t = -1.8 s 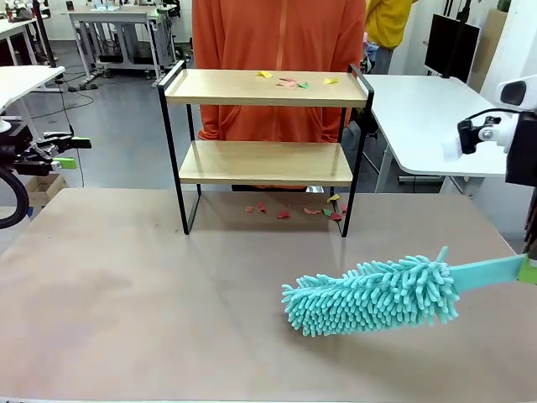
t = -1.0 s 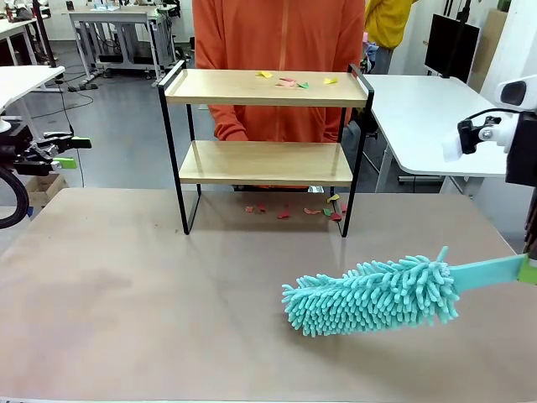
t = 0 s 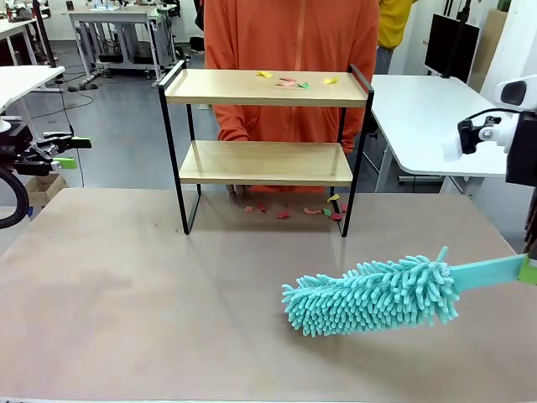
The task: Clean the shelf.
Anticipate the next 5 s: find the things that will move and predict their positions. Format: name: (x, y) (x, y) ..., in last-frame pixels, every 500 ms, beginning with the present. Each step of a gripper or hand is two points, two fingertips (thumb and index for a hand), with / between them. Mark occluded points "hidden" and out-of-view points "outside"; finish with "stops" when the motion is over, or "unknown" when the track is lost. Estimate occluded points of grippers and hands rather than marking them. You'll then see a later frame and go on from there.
turquoise microfiber duster: (398, 294) (371, 266) (303, 239) (261, 224) (252, 231) (235, 237) (222, 227) (218, 219) (217, 217) (212, 213) (207, 213)
robot's right gripper: (530, 277)/(530, 282) (488, 263)/(487, 267) (371, 242)/(366, 244) (318, 244)/(311, 246) (319, 246)/(312, 247) (270, 265)/(262, 265) (233, 258)/(225, 258) (235, 245)/(228, 245) (232, 248)/(225, 248) (217, 242)/(211, 241) (205, 243)/(199, 243)

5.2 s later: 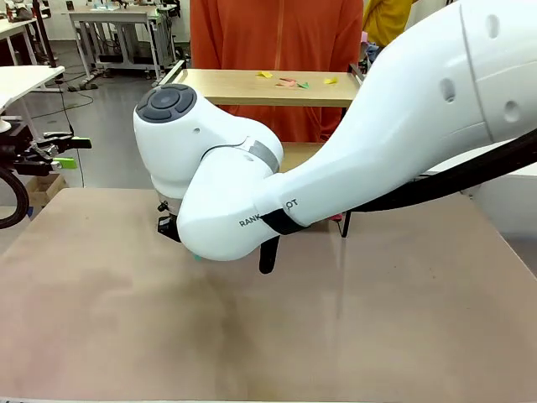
turquoise microfiber duster: (206, 214) (206, 222) (226, 224) (246, 226) (280, 228) (318, 227) (334, 227) (333, 228) (330, 226) (315, 224) (296, 231)
green paper scrap: hidden (327, 212) hidden hidden hidden hidden hidden hidden hidden hidden (338, 218)
red paper scrap: (336, 217) (336, 217) hidden hidden hidden hidden hidden hidden hidden hidden (352, 225)
robot's right gripper: (205, 248)/(198, 248) (201, 256)/(195, 256) (205, 257)/(199, 257) (243, 270)/(238, 270) (283, 275)/(278, 274) (334, 278)/(328, 276) (345, 276)/(339, 275) (345, 276)/(339, 275) (358, 270)/(352, 270) (354, 258)/(348, 259) (357, 262)/(352, 264)

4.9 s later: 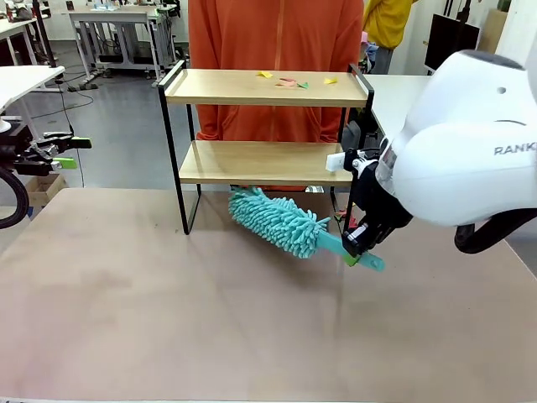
turquoise microfiber duster: (294, 228) (304, 243) (368, 274) (377, 283) (386, 293) (391, 299) (391, 299) (391, 299) (390, 298) (357, 251) (301, 190)
hand on the right: outside outside outside outside outside outside (292, 47)/(292, 62) (294, 57)/(291, 70) (294, 60)/(291, 73) (302, 40)/(300, 49) outside
robot's right gripper: (354, 261)/(349, 263) (393, 264)/(390, 268) (490, 287)/(489, 293) (531, 306)/(531, 313) (531, 307)/(531, 313) (531, 307)/(531, 313) (531, 307)/(531, 313) (531, 307)/(531, 313) (531, 307)/(531, 313) (501, 263)/(501, 270) (353, 159)/(350, 164)

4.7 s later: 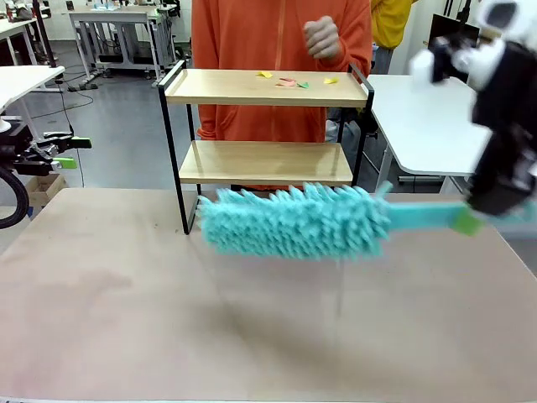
turquoise microfiber duster: (336, 220) (278, 170) (220, 120) (188, 80) (178, 50) (187, 34) (193, 30) (194, 42) (191, 64) (192, 66) (205, 65)
robot's right gripper: (451, 217)/(450, 223) (308, 133)/(303, 137) (277, 116)/(270, 119) (259, 98)/(252, 102) (239, 60)/(231, 63) (223, 37)/(214, 40) (218, 43)/(210, 46) (210, 65)/(202, 66) (206, 85)/(198, 86) (206, 86)/(198, 87) (219, 80)/(211, 81)

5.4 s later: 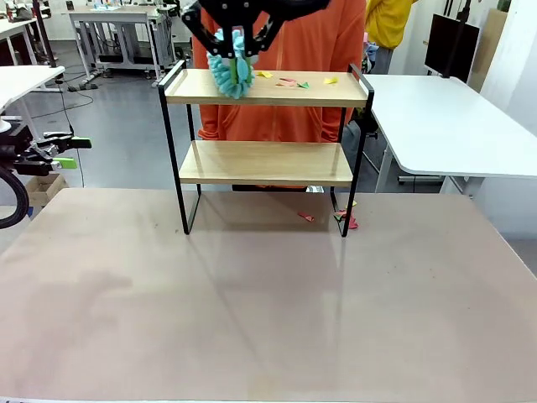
turquoise microfiber duster: (232, 64) (280, 68) (338, 72) (372, 75) (387, 76) (386, 34) (320, 28) (279, 114) (320, 222) (353, 274) (372, 295)
yellow paper scrap: (264, 75) hidden hidden hidden (342, 159) stops
yellow paper scrap: (331, 81) (331, 81) (360, 98) (383, 161) (388, 248) (388, 248) (388, 248) (388, 248) (388, 248) hidden (388, 248)
green paper scrap: (303, 85) hidden hidden hidden (325, 203) (318, 226) (317, 231) (317, 231) hidden hidden (317, 231)
pink paper scrap: (288, 80) hidden hidden hidden (388, 207) stops
salmon paper scrap: (285, 84) hidden hidden hidden (353, 93) stops
robot's right gripper: (249, 81)/(241, 82) (295, 87)/(286, 88) (361, 95)/(351, 95) (406, 85)/(395, 86) (403, 95)/(393, 95) (411, 52)/(400, 53) (351, 36)/(341, 35) (353, 139)/(344, 139) (437, 235)/(432, 239) (510, 313)/(507, 318) (521, 324)/(518, 329)

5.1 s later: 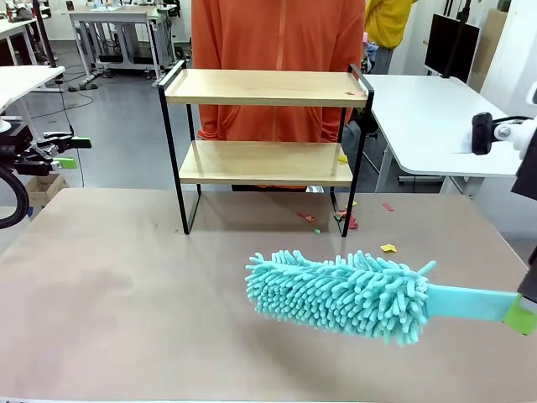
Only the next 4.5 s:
turquoise microfiber duster: (376, 300) (376, 300) (366, 272) (353, 238) (340, 203) (335, 189) (324, 196) (303, 205) (290, 202) (287, 201)
robot's left gripper: (78, 164)/(92, 144) (78, 164)/(92, 144) (78, 164)/(92, 144) (85, 168)/(99, 150) (70, 156)/(87, 139) (65, 168)/(81, 152) (79, 173)/(94, 156) (118, 190)/(130, 169) (153, 192)/(160, 169) (183, 210)/(188, 186)
robot's right gripper: (521, 325)/(518, 329) (521, 325)/(518, 330) (521, 325)/(518, 330) (498, 296)/(496, 301) (459, 228)/(459, 231) (444, 204)/(444, 207) (439, 213)/(440, 217) (417, 216)/(419, 220) (398, 208)/(400, 212) (399, 209)/(401, 212)

